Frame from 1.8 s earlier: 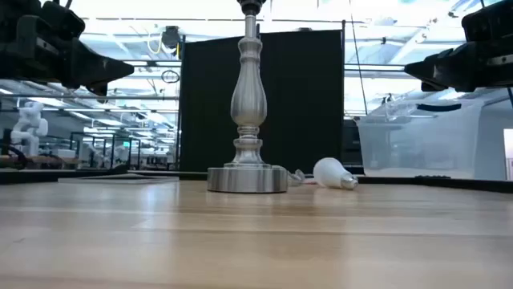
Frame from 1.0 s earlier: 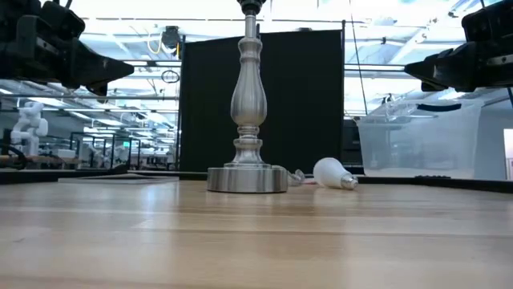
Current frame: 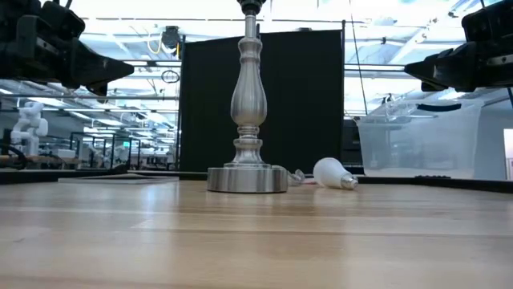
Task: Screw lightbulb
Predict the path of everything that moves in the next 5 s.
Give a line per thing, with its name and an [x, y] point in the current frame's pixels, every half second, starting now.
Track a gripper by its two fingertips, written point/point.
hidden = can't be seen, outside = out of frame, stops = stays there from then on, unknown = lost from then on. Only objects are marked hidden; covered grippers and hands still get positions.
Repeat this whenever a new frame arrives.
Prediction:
robot's left gripper: [133, 71]/[133, 71] [133, 71]/[133, 71] [133, 71]/[133, 71] [133, 71]/[133, 71] [134, 59]/[134, 59] [124, 0]/[124, 0] outside outside [134, 25]/[134, 25] [137, 43]/[137, 43] [138, 49]/[138, 49]
robot's right gripper: [401, 66]/[401, 66] [401, 51]/[401, 51] [401, 8]/[401, 9] outside [353, 12]/[353, 12] [332, 36]/[332, 36] [316, 51]/[316, 51] [310, 73]/[310, 73] [327, 114]/[337, 116] [315, 144]/[339, 147] [313, 171]/[338, 171]

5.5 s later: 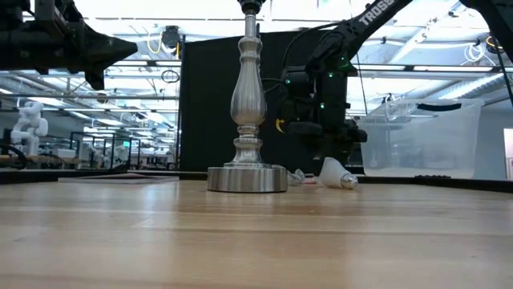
white light bulb: [333, 174] [330, 162] [318, 109] [304, 40] [293, 2] hidden hidden hidden hidden hidden hidden
robot's left gripper: [138, 49]/[138, 49] [138, 49]/[138, 49] [138, 49]/[138, 49] [139, 53]/[139, 53] [139, 53]/[139, 53] [139, 53]/[139, 53] [139, 53]/[139, 53] [144, 41]/[144, 41] [175, 18]/[173, 7] [216, 34]/[220, 19] [241, 57]/[246, 40]
robot's right gripper: [316, 175]/[334, 175] [312, 168]/[327, 168] [297, 108]/[311, 113] [297, 30]/[307, 39] outside outside outside outside outside outside outside

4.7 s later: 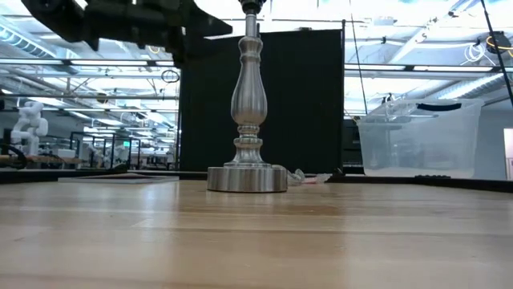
robot's left gripper: [228, 45]/[233, 29] [248, 64]/[252, 47] [265, 70]/[270, 56] [265, 73]/[268, 67] [263, 78]/[266, 73] [261, 81]/[265, 76] [261, 81]/[265, 76] [261, 83]/[265, 78] stops

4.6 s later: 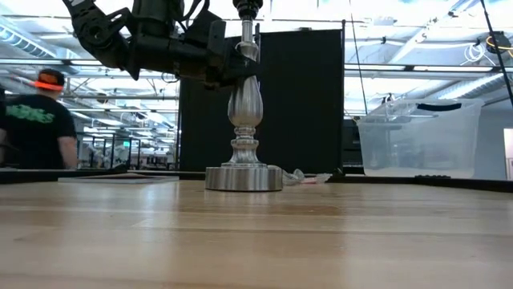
white light bulb: hidden hidden [265, 69] [382, 150] [489, 178] hidden hidden hidden [502, 181] [473, 179] [437, 176]
robot's left gripper: [260, 87]/[264, 82] [261, 87]/[264, 82] [252, 71]/[257, 61] [246, 72]/[250, 66] stops
robot's right gripper: outside outside outside outside [345, 41]/[376, 47] [404, 91]/[438, 91] outside outside outside outside [434, 151]/[475, 137]

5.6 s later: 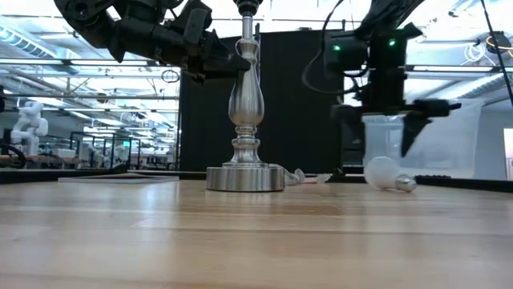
white light bulb: [388, 174] [388, 174] [391, 174] [381, 173] [365, 141] [339, 65] [324, 19] hidden hidden hidden hidden
robot's right gripper: [363, 157]/[399, 155] [362, 181]/[398, 176] [365, 181]/[394, 177] [360, 181]/[388, 178] [335, 166]/[362, 168] [308, 83]/[328, 93] outside outside outside outside outside

